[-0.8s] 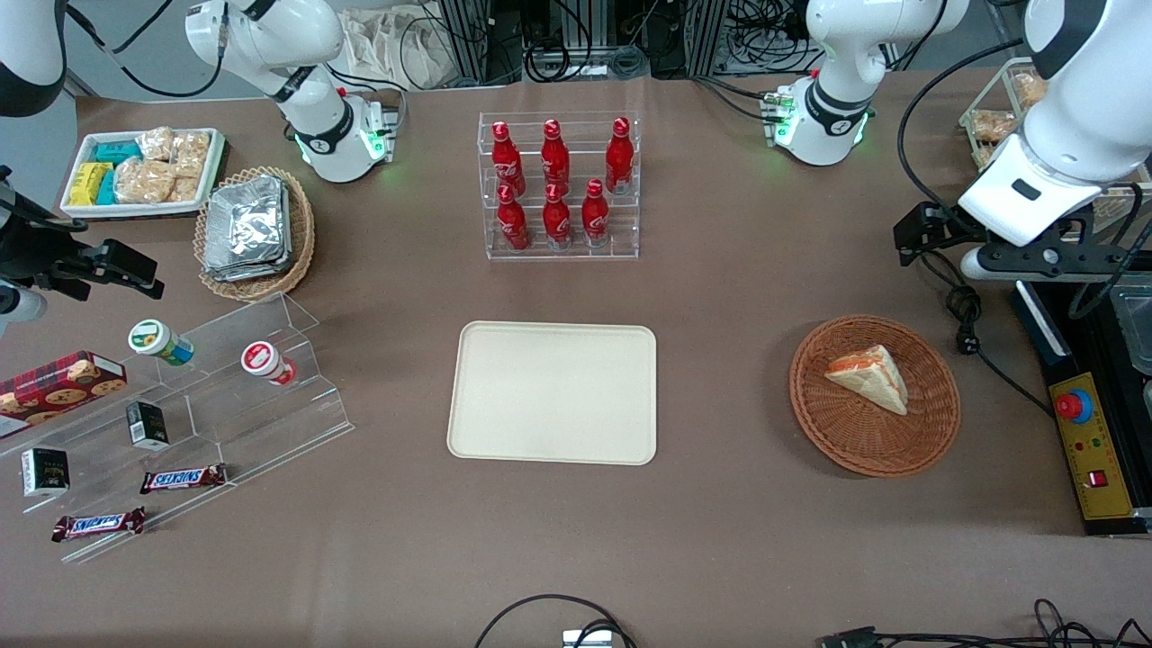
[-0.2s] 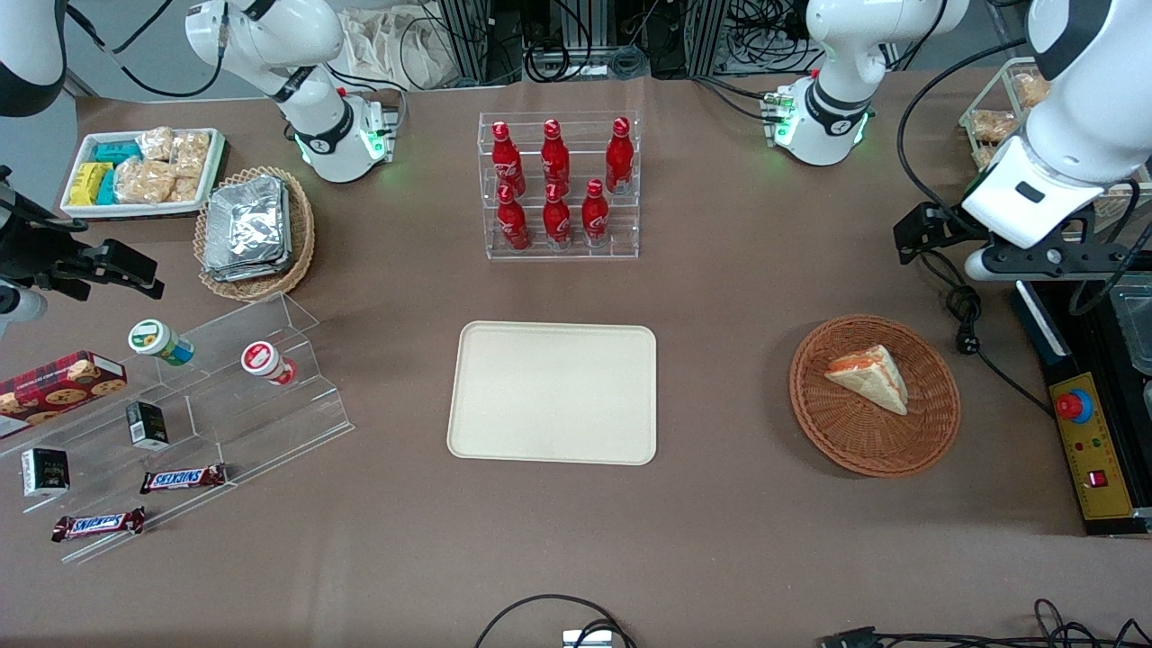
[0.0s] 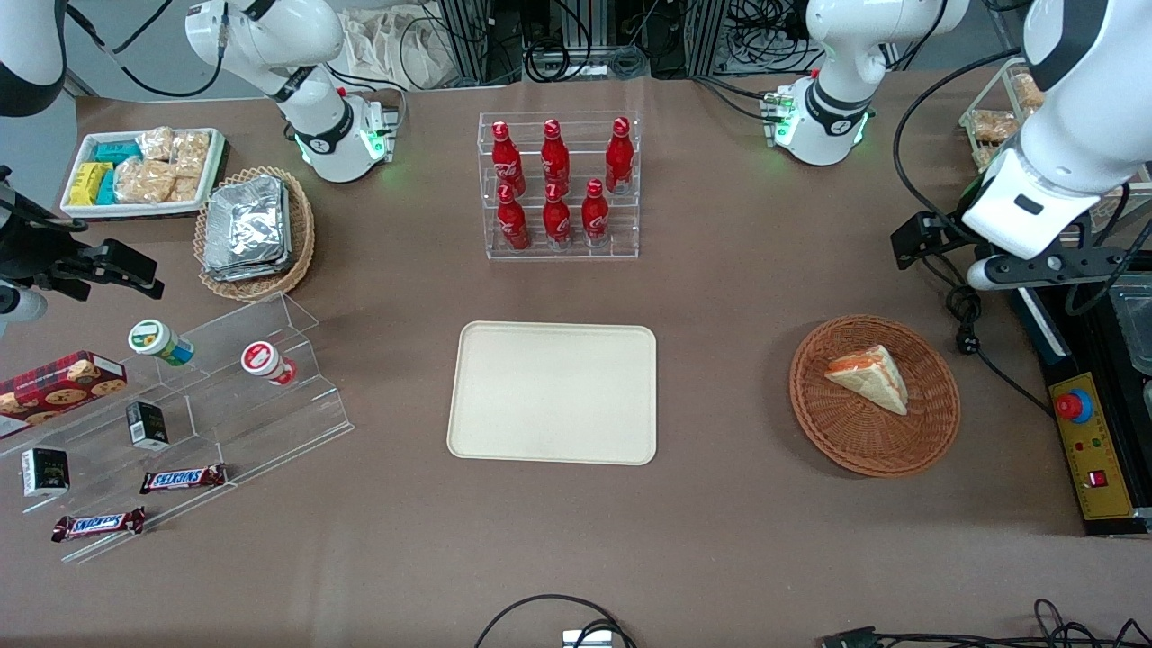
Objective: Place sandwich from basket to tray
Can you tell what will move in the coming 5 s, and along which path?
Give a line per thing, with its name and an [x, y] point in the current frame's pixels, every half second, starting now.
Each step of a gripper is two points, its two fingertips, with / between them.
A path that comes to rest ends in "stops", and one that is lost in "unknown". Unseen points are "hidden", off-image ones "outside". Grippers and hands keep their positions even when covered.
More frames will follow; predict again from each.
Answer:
wrapped triangular sandwich: [869, 378] [869, 378] [869, 378] [869, 378] [869, 378] [869, 378] [868, 371] [864, 350] [860, 329] [810, 334] [718, 363]
gripper: [902, 263]/[975, 257] [899, 335]/[951, 303] [902, 378]/[930, 334] [891, 395]/[907, 349] [867, 383]/[883, 339] [864, 379]/[876, 347] [871, 368]/[877, 355] [905, 334]/[912, 329] [909, 295]/[920, 291] [793, 284]/[805, 283] [692, 323]/[702, 323]

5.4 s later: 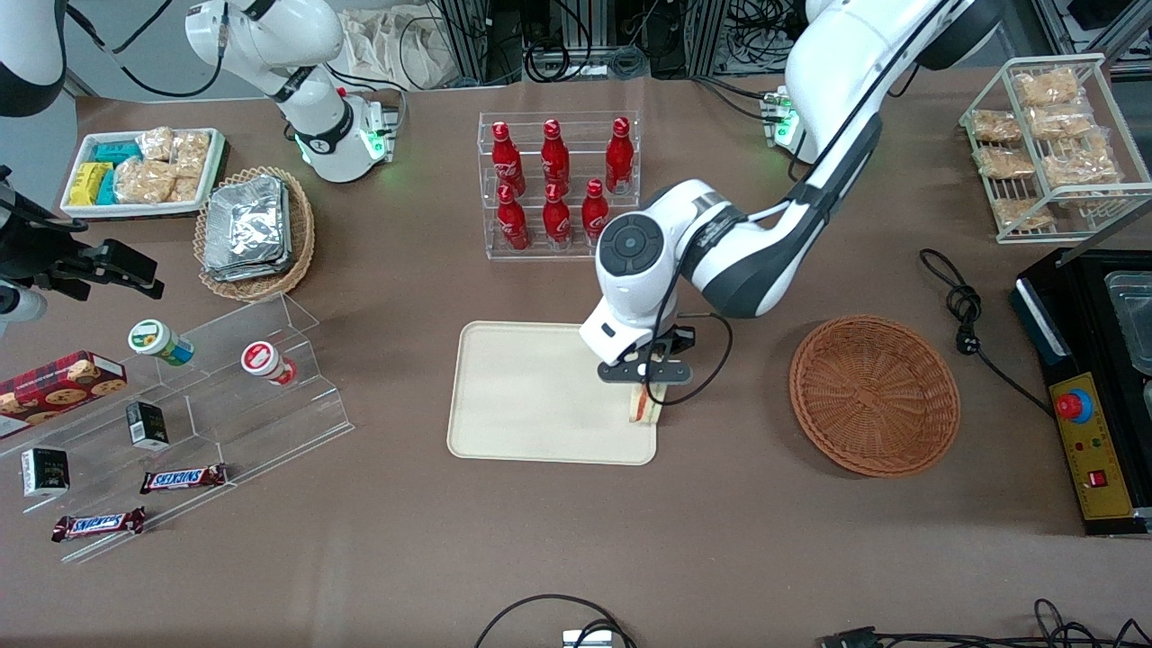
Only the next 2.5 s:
gripper: [649, 357]/[658, 357] [634, 377]/[642, 376] [627, 381]/[642, 380] [611, 390]/[661, 385] [698, 356]/[761, 354] [818, 314]/[890, 314]

